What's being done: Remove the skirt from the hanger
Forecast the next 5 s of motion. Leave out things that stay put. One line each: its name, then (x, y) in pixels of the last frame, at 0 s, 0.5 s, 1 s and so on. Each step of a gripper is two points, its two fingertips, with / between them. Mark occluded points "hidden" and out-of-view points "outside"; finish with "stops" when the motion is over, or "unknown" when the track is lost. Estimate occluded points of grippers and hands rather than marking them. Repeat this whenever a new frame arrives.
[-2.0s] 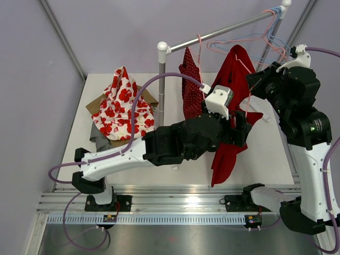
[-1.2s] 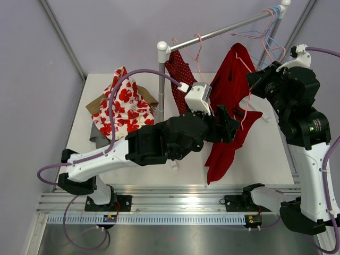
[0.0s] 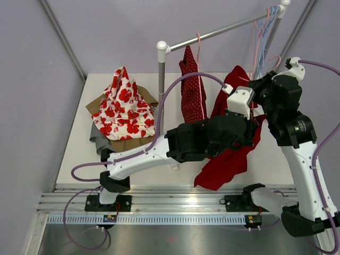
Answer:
plain red skirt: (233, 133) (237, 123) (236, 122) (236, 123) (225, 117) (211, 131) (211, 157) (214, 173) (161, 154) (132, 137) (123, 116)
pink wire hanger: (256, 96) (260, 97) (257, 96) (254, 99) (249, 99) (249, 101) (239, 78) (231, 67) (233, 57) (233, 59) (231, 62)
robot's left gripper: (258, 128)/(258, 128) (270, 140)/(270, 140) (249, 159)/(249, 159) (241, 195)/(241, 195) (214, 176)/(214, 176) (228, 112)/(228, 112) (219, 197)/(219, 197) (185, 185)/(185, 185) (132, 113)/(132, 113) (76, 64)/(76, 64) (90, 41)/(90, 41)
robot's right gripper: (251, 83)/(251, 83) (257, 83)/(257, 83) (253, 85)/(253, 85) (252, 80)/(252, 80) (247, 78)/(247, 78) (247, 83)/(247, 83) (236, 48)/(236, 48) (227, 50)/(227, 50) (231, 52)/(253, 57) (237, 56)/(259, 62) (237, 60)/(259, 65)

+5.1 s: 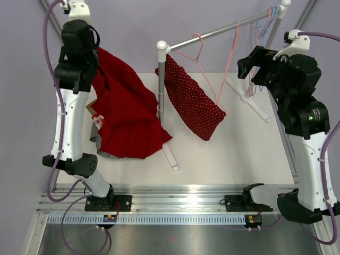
plain red skirt: (126, 109) (130, 120) stops
red polka-dot skirt: (191, 98) (193, 97) (191, 96) (194, 87) (197, 93) (211, 99) (200, 110) (177, 115) (146, 142) (117, 118) (129, 103)
pink wire hanger: (231, 63) (233, 64) (238, 64) (241, 62) (230, 63) (234, 63) (230, 62) (230, 60) (235, 58) (234, 57) (230, 56)
pink wire hanger: (198, 73) (198, 75) (193, 74) (192, 70) (203, 74) (216, 79) (216, 90) (211, 90) (215, 85) (215, 81) (200, 73)
robot's left gripper: (79, 41)/(79, 41) (93, 89)/(112, 85) (91, 115)/(112, 107) (97, 125)/(116, 118) (121, 117)/(141, 117) (178, 103)/(193, 111) (206, 103)/(206, 103) (154, 109)/(154, 109) (121, 129)/(121, 129) (105, 86)/(105, 86) (106, 96)/(123, 91)
robot's right gripper: (240, 61)/(263, 65) (223, 62)/(243, 57) (186, 75)/(201, 71) (189, 76)/(189, 76) (201, 74)/(201, 74) (211, 77)/(211, 77) (212, 92)/(212, 92) (215, 92)/(215, 92) (222, 87)/(222, 87) (220, 81)/(220, 81) (201, 68)/(201, 68)

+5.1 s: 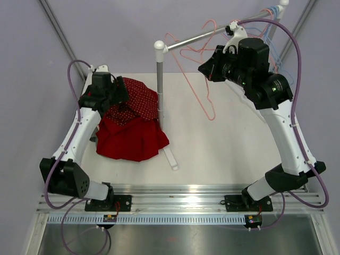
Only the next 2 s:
pink wire hanger: (198, 72) (201, 74) (204, 72) (210, 70) (204, 71)
robot's left gripper: (106, 100)/(124, 94) (89, 105)/(110, 98) (87, 123)/(108, 117) (94, 145)/(113, 141) (94, 145)/(114, 142)
robot's right gripper: (201, 68)/(201, 68) (198, 79)/(213, 80) (224, 88)/(246, 88) (249, 146)/(265, 143) (248, 149)/(264, 146)

